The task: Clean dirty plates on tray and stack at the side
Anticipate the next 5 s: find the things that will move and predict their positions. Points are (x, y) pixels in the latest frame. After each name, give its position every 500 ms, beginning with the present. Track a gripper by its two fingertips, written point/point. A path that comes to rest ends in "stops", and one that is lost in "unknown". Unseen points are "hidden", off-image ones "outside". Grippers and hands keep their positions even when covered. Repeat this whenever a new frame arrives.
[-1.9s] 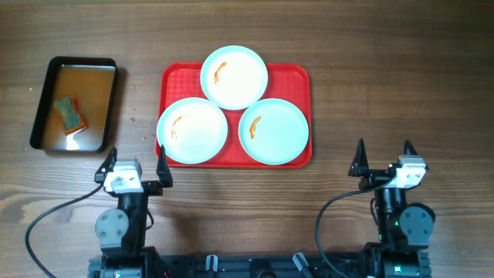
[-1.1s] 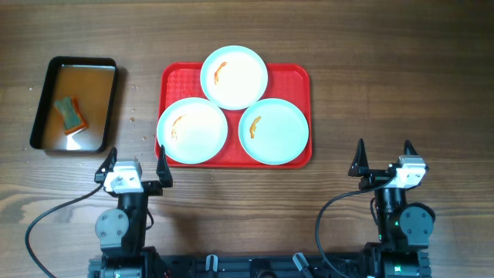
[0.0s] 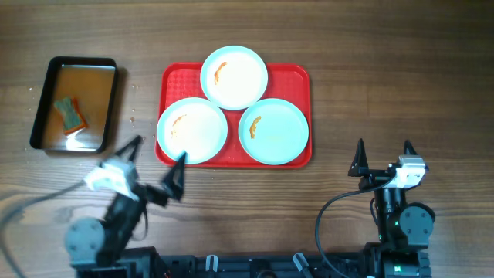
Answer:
orange and green sponge: (70, 115) (70, 115) (70, 116) (73, 117) (71, 119) (73, 118) (73, 120) (73, 122) (77, 125) (76, 124) (73, 120)
robot's left gripper: (143, 135)/(184, 152) (50, 98)/(88, 73) (54, 127)/(76, 107) (74, 118)/(74, 118) (72, 123)/(78, 119) (62, 122)/(80, 108) (66, 114)/(69, 112) (67, 127)/(83, 114) (75, 132)/(87, 122) (85, 133)/(85, 133) (61, 128)/(86, 106)

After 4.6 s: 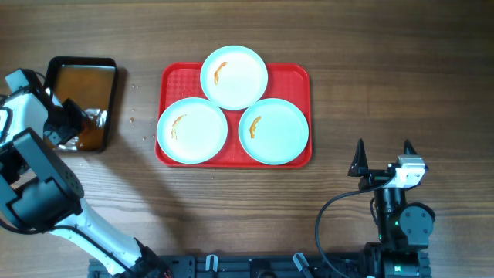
orange and green sponge: (75, 124) (73, 120) (73, 121) (80, 98) (83, 96) (77, 102) (53, 76) (49, 70) (38, 53) (37, 47) (40, 40)
robot's left gripper: (83, 129)/(83, 129) (62, 124)/(81, 108) (75, 121)/(75, 120) (58, 64)/(58, 64) (64, 76)/(64, 76) (76, 93)/(76, 93) (72, 89)/(72, 89) (44, 66)/(44, 66) (46, 64)/(46, 64) (62, 75)/(62, 75) (81, 90)/(81, 90)

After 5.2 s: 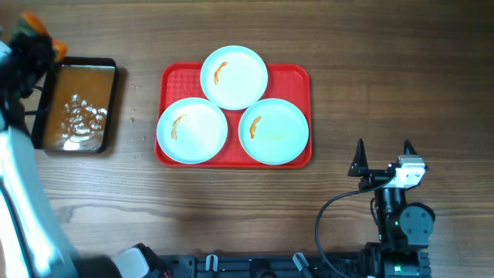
orange and green sponge: (42, 37) (174, 107) (192, 134) (191, 137) stops
robot's left gripper: (47, 39)/(47, 39) (176, 106)/(176, 106) (188, 135)/(210, 127) (163, 109)/(199, 95) (134, 125)/(168, 103) (133, 125)/(167, 103) (117, 132)/(149, 106) (122, 142)/(153, 117) (122, 142)/(153, 117) (143, 136)/(160, 123) (176, 135)/(190, 126)
robot's right gripper: (361, 140)/(404, 141) (361, 140)/(404, 141) (361, 140)/(404, 141) (363, 137)/(407, 138) (356, 138)/(376, 120) (271, 83)/(300, 69) (216, 115)/(228, 111) (220, 117)/(230, 114) (220, 124)/(229, 121) (219, 126)/(228, 123) (222, 126)/(226, 125)

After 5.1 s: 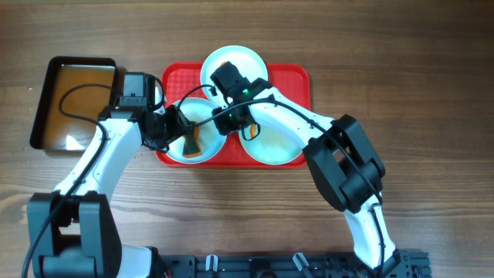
orange and green sponge: (191, 140) (193, 141) (194, 140) (195, 137) (197, 126) (188, 130) (175, 133) (192, 134) (165, 132) (110, 117) (104, 116)
light blue plate: (192, 130) (194, 131) (194, 131) (194, 131) (194, 131) (194, 131) (194, 132) (194, 132) (193, 133) (199, 124) (196, 88)
robot's left gripper: (177, 134)/(191, 126) (180, 135)/(195, 127) (188, 134)/(202, 128) (196, 135)/(196, 135) (198, 121)/(198, 121) (178, 126)/(178, 126) (172, 124)/(172, 124) (190, 131)/(190, 131) (149, 130)/(149, 130) (101, 111)/(101, 111) (100, 113)/(100, 112)
robot's right gripper: (223, 127)/(226, 125) (225, 125)/(225, 124) (225, 125)/(225, 124) (225, 125)/(225, 124) (225, 124)/(225, 124) (225, 124)/(225, 124) (225, 125)/(225, 125) (225, 124)/(225, 124) (224, 124)/(224, 124) (229, 104)/(230, 104) (205, 58)/(206, 58)

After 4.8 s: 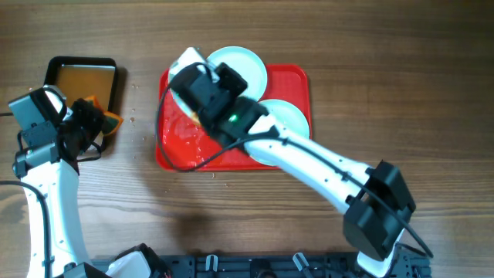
orange and green sponge: (104, 116) (104, 116) (105, 116) (106, 116) (106, 117) (107, 117) (109, 117) (113, 116) (134, 114) (179, 123) (197, 129)
light blue plate: (196, 93) (197, 80) (204, 102) (257, 95) (311, 88) (353, 82) stops
light blue plate: (233, 78) (233, 78) (233, 78) (233, 78) (233, 78) (233, 78) (233, 78) (228, 84) (205, 111) (200, 122) (197, 129)
robot's left gripper: (99, 113)/(99, 113) (100, 112)/(100, 112) (100, 112)/(100, 112) (100, 112)/(100, 112) (100, 112)/(100, 112) (105, 116)/(105, 116) (105, 114)/(105, 114) (106, 114)/(106, 114) (137, 108)/(137, 108) (189, 122)/(189, 122) (203, 124)/(203, 124)
robot's right gripper: (220, 68)/(220, 68) (202, 60)/(203, 60) (234, 80)/(234, 80) (376, 65)/(376, 66) (370, 80)/(384, 91) (257, 81)/(279, 81) (260, 79)/(278, 79) (254, 86)/(256, 86) (234, 105)/(234, 105) (226, 117)/(226, 117) (226, 118)/(226, 117)

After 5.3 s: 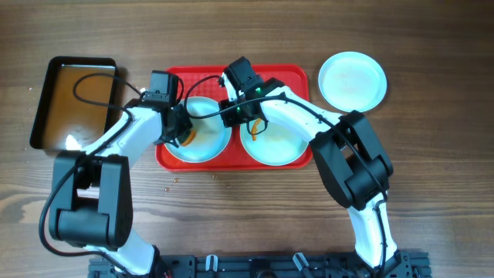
orange and green sponge: (184, 131) (178, 128) (195, 135) (169, 133) (188, 120) (187, 121) (186, 123) (170, 123) (141, 122) stops
light blue plate: (197, 129) (197, 129) (198, 129) (197, 129) (197, 130) (196, 129) (196, 128) (202, 109) (213, 73) (206, 82) (206, 101)
robot's left gripper: (176, 129)/(176, 129) (175, 121)/(175, 121) (194, 132)/(194, 132) (156, 126)/(156, 126) (186, 113)/(186, 113) (180, 125)/(180, 125) (161, 124)/(161, 124) (150, 113)/(150, 112) (139, 119)/(139, 119) stops
robot's right gripper: (226, 117)/(226, 117) (226, 117)/(227, 117) (227, 117)/(227, 117) (226, 118)/(227, 117) (226, 118)/(227, 117) (227, 118)/(227, 117) (224, 118)/(224, 118) (231, 105)/(231, 105) (240, 49)/(240, 48) (210, 52)/(210, 52) (231, 73)/(232, 73)

